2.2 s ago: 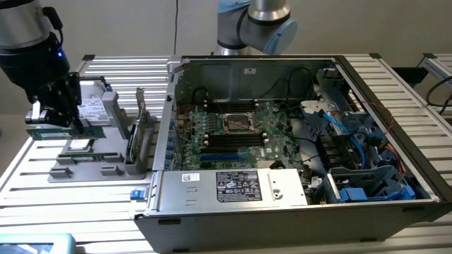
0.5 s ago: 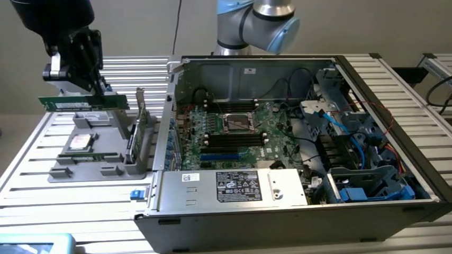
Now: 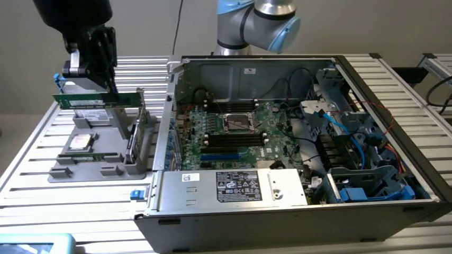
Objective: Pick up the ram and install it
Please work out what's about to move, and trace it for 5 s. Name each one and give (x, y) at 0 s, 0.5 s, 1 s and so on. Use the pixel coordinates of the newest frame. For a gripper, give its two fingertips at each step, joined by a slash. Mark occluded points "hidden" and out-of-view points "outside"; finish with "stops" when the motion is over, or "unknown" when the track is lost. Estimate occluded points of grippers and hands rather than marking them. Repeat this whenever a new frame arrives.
green RAM stick: (97, 101) (112, 100) (127, 99) (141, 99) (156, 98) (170, 98) (184, 97) (198, 98) (212, 98) (224, 98) (230, 97)
gripper: (114, 99)/(113, 100) (128, 98)/(128, 99) (142, 97)/(142, 99) (157, 97)/(156, 98) (171, 96)/(171, 98) (185, 96)/(185, 98) (198, 96)/(199, 97) (212, 96)/(213, 97) (226, 96)/(226, 98) (239, 96)/(239, 97) (245, 94)/(245, 95)

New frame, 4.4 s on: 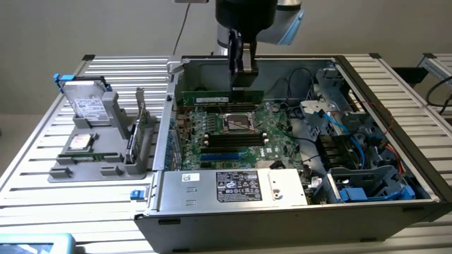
green RAM stick: (223, 98) (229, 97) (235, 96) (239, 95) (241, 96) (242, 95) (242, 92) stops
gripper: (236, 96)/(237, 97) (244, 94)/(244, 96) (248, 93)/(249, 94) (251, 93)/(251, 95) (253, 94)/(253, 96) (253, 92)/(253, 94) (253, 90)/(253, 91) (252, 89)/(253, 90) (252, 88)/(253, 90) (252, 87)/(252, 88) (251, 85)/(251, 86)

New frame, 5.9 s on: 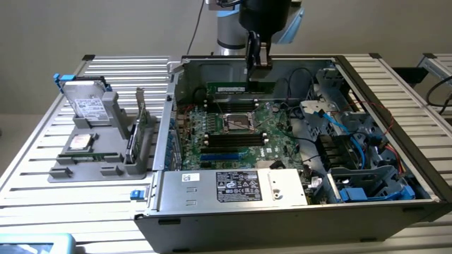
green RAM stick: (241, 88) (240, 91) (240, 94) (240, 97) (239, 99) (238, 100) (238, 100) (238, 101) (238, 103) (238, 106) (238, 108)
gripper: (251, 87)/(251, 88) (250, 90)/(250, 92) (249, 94)/(250, 95) (249, 96)/(249, 98) (248, 98)/(248, 99) (248, 99)/(248, 100) (248, 99)/(248, 100) (248, 100)/(248, 101) (248, 100)/(248, 102) (247, 103)/(247, 104) (247, 106)/(247, 107)

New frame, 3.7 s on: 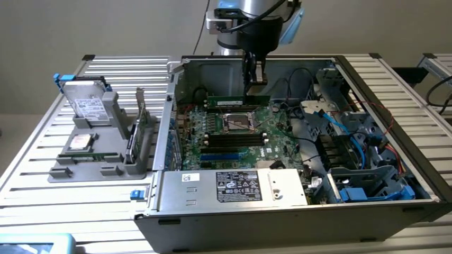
green RAM stick: (238, 102) (238, 104) (238, 107) (237, 109) (237, 112) (237, 116) (237, 119) (237, 122) (237, 124) stops
gripper: (248, 100)/(248, 101) (247, 101)/(248, 102) (247, 104)/(247, 106) (247, 108)/(247, 109) (246, 111)/(246, 112) (246, 114)/(246, 115) (246, 118)/(246, 119) (246, 121)/(246, 122) (246, 124)/(246, 125) stops

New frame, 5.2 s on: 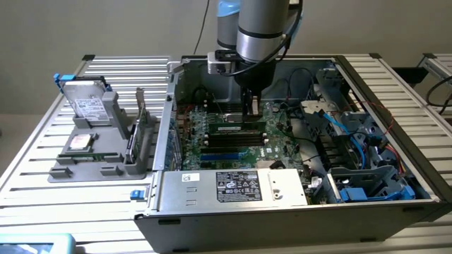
green RAM stick: (237, 128) (237, 129) (237, 131) (237, 133) (237, 134) stops
gripper: (245, 126)/(246, 127) (245, 129)/(245, 130) (245, 130)/(245, 131) (245, 132)/(245, 133) (245, 133)/(245, 134) stops

